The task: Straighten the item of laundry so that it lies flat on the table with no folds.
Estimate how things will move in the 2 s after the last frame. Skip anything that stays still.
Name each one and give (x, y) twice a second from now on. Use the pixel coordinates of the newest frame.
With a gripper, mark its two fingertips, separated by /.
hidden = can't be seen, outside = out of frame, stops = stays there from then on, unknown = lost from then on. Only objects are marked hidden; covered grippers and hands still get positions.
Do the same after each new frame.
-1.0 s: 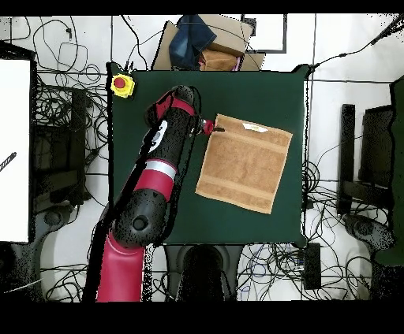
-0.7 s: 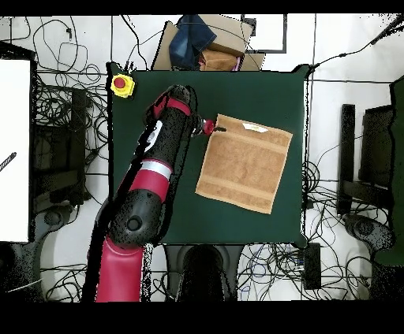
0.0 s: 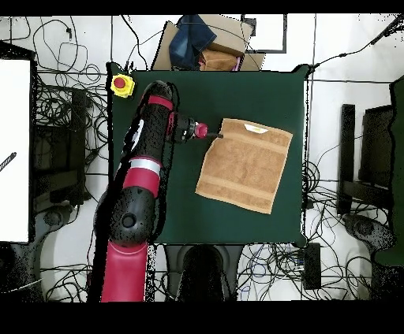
gripper: (218, 136)/(223, 136) (203, 132)/(208, 132) (162, 125)/(169, 126) (129, 95)/(140, 99) (184, 74)/(197, 78)

